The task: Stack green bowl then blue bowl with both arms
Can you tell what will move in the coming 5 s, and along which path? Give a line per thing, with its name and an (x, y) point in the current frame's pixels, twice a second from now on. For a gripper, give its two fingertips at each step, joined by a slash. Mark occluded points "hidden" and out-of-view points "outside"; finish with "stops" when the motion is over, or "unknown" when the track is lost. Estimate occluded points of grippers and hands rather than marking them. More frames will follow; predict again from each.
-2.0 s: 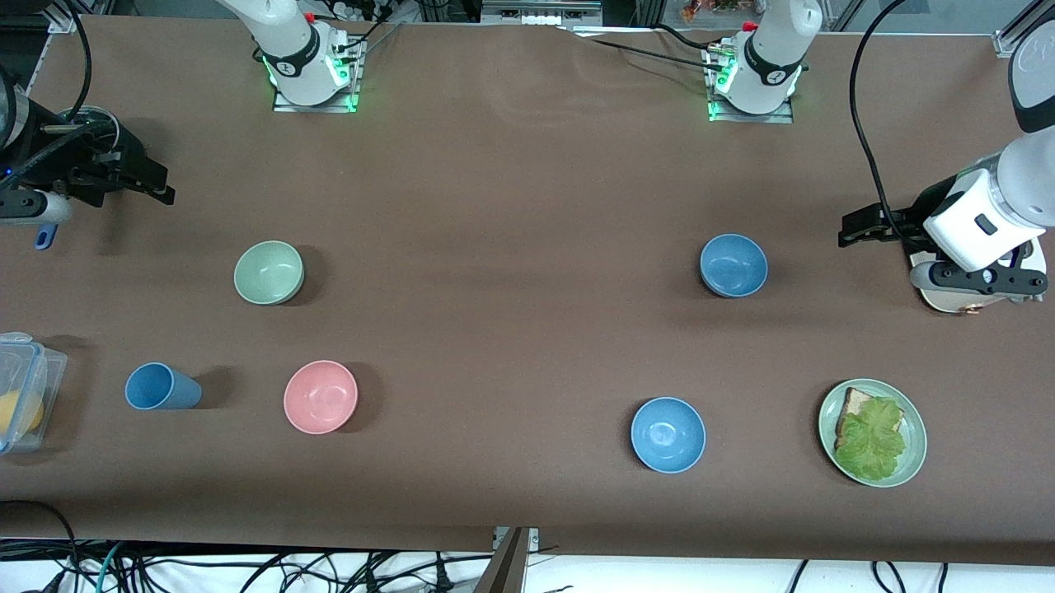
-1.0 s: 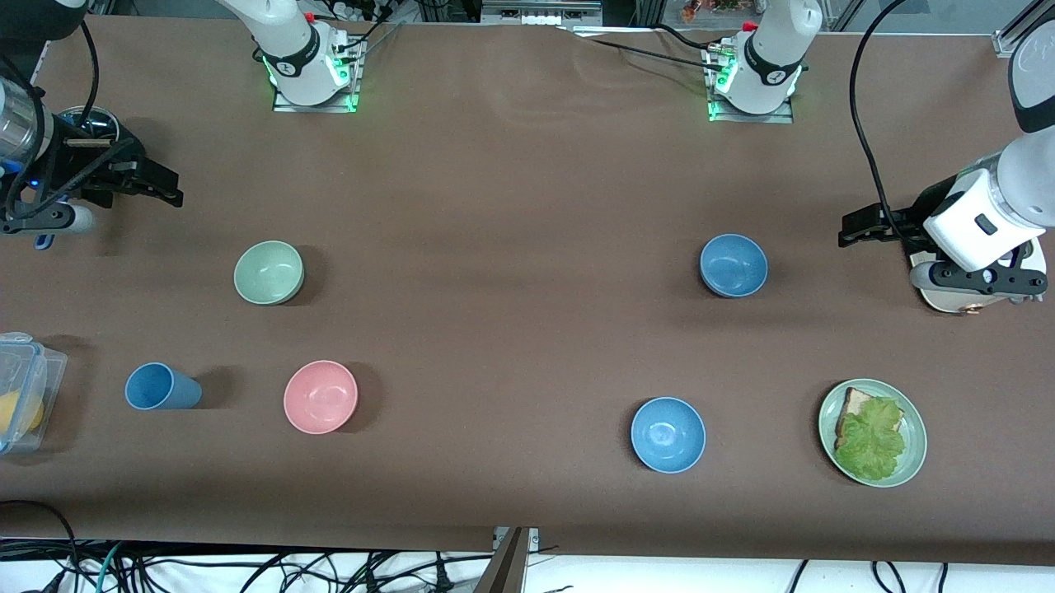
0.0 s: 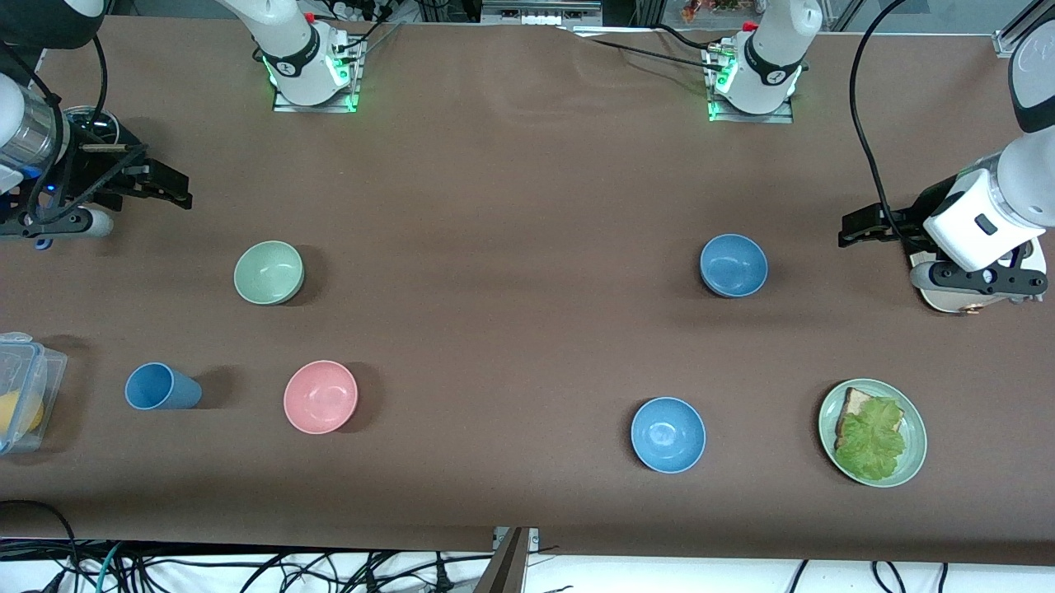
green bowl: (269, 272) (269, 272) (269, 272) (269, 272) (269, 272) (269, 272) (324, 286) (409, 299) (507, 308) (537, 311) (537, 311)
robot's left gripper: (842, 240)/(902, 246) (842, 240)/(902, 246) (842, 240)/(902, 246) (842, 240)/(902, 246) (842, 240)/(902, 247) (841, 241)/(901, 247) (840, 242)/(900, 248) (841, 242)/(901, 248) (841, 242)/(901, 248) (834, 248)/(893, 254) (800, 279)/(852, 283)
robot's right gripper: (122, 204)/(186, 203) (123, 204)/(187, 203) (126, 205)/(190, 203) (148, 230)/(207, 229) (187, 274)/(235, 271) (220, 282)/(260, 280) (267, 285)/(271, 285) (419, 296)/(421, 297) (503, 301)/(511, 304) (405, 310)/(446, 324) (207, 325)/(257, 322)

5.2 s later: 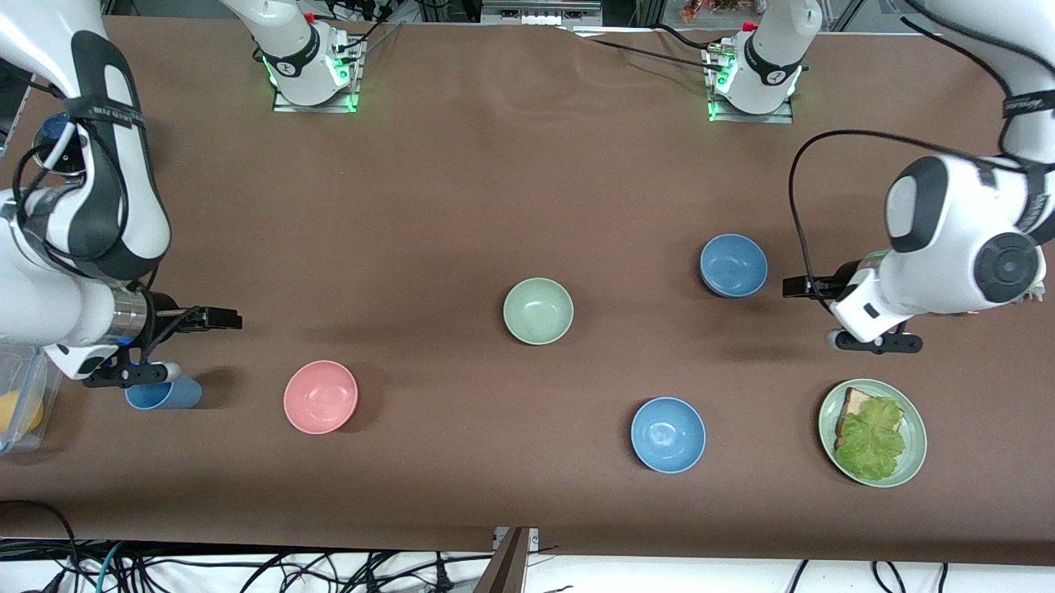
blue bowl: (734, 265) (734, 265) (734, 265) (730, 267) (717, 273) (647, 288) (577, 303) (537, 312) stops
robot's left gripper: (785, 291)/(834, 294) (761, 292)/(804, 293) (750, 277)/(788, 280) (758, 275)/(765, 276) (750, 275)/(752, 276) (651, 288)/(653, 288) (574, 300)/(577, 300) (563, 307)/(575, 304) (555, 315)/(599, 305) (645, 300)/(698, 295) (797, 267)/(854, 268)
robot's right gripper: (190, 326)/(237, 323) (180, 305)/(231, 303) (97, 217)/(162, 214) (111, 204)/(176, 200) (96, 202)/(163, 200) (36, 193)/(111, 195) (25, 192)/(100, 195) stops

